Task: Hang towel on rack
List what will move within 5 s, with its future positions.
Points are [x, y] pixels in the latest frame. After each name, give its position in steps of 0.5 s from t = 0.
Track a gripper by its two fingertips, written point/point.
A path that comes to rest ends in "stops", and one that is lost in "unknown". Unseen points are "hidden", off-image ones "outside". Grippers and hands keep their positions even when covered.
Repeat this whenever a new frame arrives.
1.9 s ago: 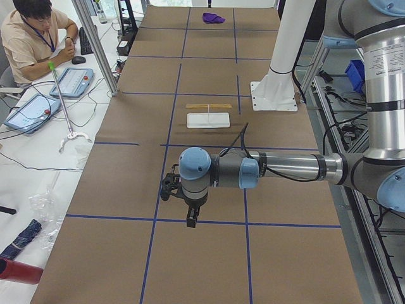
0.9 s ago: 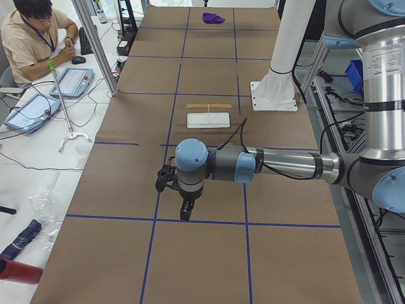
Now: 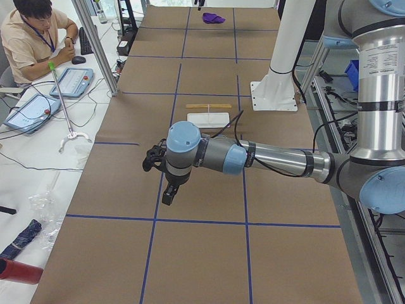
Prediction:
purple towel: [213, 18] [213, 18] [213, 18] [213, 18] [213, 18] [213, 19] [212, 19] [208, 17] [204, 14] [191, 19] [192, 32]
robot's left gripper: [169, 201]/[180, 181] [157, 187]/[173, 171] [157, 186]/[174, 171] [156, 188]/[174, 173] [157, 188]/[174, 173] [156, 188]/[174, 173] [156, 187]/[174, 172] [155, 181]/[173, 167] [154, 165]/[172, 152] [162, 129]/[174, 113] [179, 90]/[183, 73]
robot's right gripper: [199, 11]/[196, 5] [210, 15]/[205, 9] [217, 17]/[211, 12] [219, 18]/[214, 14] [220, 20]/[217, 17] [217, 18]/[217, 18] [215, 16]/[215, 16] [209, 8]/[209, 8] outside [194, 6]/[194, 6] [191, 20]/[191, 20]

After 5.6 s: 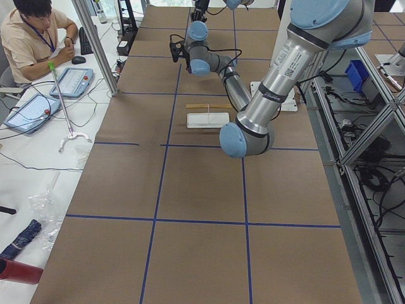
purple towel: [193, 48] [193, 49] [192, 50] [191, 50] [190, 49] [189, 48] [194, 53] [201, 61] [202, 63] stops
robot's left gripper: [188, 69]/[185, 58] [192, 65]/[187, 54] [193, 64]/[188, 54] [193, 65]/[189, 55] [197, 65]/[192, 55] [198, 63]/[193, 53] [193, 68]/[190, 59] [190, 68]/[187, 58] [192, 64]/[188, 54] [193, 63]/[190, 55] [193, 60]/[193, 59]
robot's right gripper: [194, 33]/[194, 33] [197, 33]/[197, 33] [197, 32]/[197, 32] [195, 30]/[194, 30] [190, 28]/[190, 28] [190, 28]/[190, 28] [196, 33]/[196, 33] [203, 41]/[203, 41] [206, 44]/[206, 44] stops

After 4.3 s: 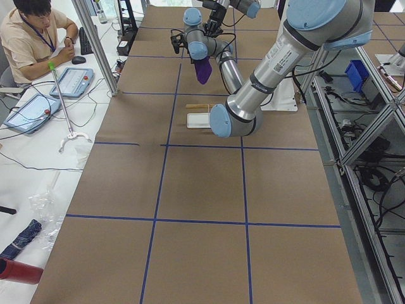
purple towel: [202, 64] [203, 65] [203, 65] [191, 79] [191, 88] [193, 96] [195, 102] [196, 107] [196, 111] stops
robot's left gripper: [193, 63]/[190, 54] [193, 60]/[193, 59] [194, 60]/[194, 60] [194, 62]/[194, 62] [192, 70]/[192, 70] [190, 80]/[190, 80] [196, 94]/[196, 93] [200, 102]/[200, 102] [200, 107]/[201, 106] [196, 122]/[201, 110] [186, 156]/[189, 139]
robot's right gripper: [206, 45]/[206, 44] [206, 45]/[206, 45] [206, 46]/[206, 45] [210, 47]/[203, 44] [211, 44]/[200, 40] [200, 36]/[192, 29] [197, 22]/[190, 15] [201, 13]/[197, 6] [205, 12]/[201, 5] [210, 8]/[207, 1] [215, 5]/outside

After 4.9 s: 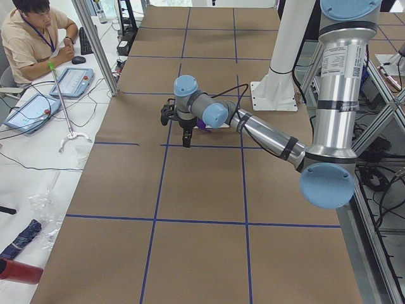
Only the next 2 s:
robot's left gripper: [188, 147]/[191, 131] [182, 190]/[187, 171] [182, 203]/[186, 183] [179, 214]/[186, 193] [179, 215]/[186, 194]

